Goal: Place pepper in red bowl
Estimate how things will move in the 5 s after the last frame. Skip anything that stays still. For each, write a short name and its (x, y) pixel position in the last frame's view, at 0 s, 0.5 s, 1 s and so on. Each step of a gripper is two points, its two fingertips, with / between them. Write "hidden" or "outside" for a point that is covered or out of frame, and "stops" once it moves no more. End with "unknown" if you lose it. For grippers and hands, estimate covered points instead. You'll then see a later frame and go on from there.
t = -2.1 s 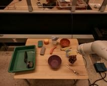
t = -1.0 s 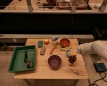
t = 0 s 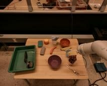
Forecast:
robot's right gripper: (77, 47)/(68, 54) (77, 47)/(68, 53) (71, 39)/(63, 44) (70, 36)/(61, 41) (69, 37)/(59, 40) (66, 39)/(56, 40) (63, 43)/(53, 43) (61, 46)/(52, 47) (58, 47)/(48, 49) (57, 48)/(48, 50) (56, 49)/(48, 52)

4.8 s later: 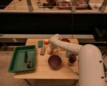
red chili pepper: (53, 50) (52, 50) (54, 50) (55, 47) (56, 43) (58, 40) (61, 39) (63, 39) (65, 38) (66, 39) (66, 39)
robot's right gripper: (57, 48)/(48, 51) (55, 50)/(49, 52) (53, 51)/(52, 52) (54, 45)/(54, 46) (57, 42)/(57, 42) (58, 42)/(58, 42) (62, 42)/(61, 42) (65, 41)/(64, 41) (66, 40)/(65, 40) (67, 42)/(66, 42) (66, 41)/(66, 41)

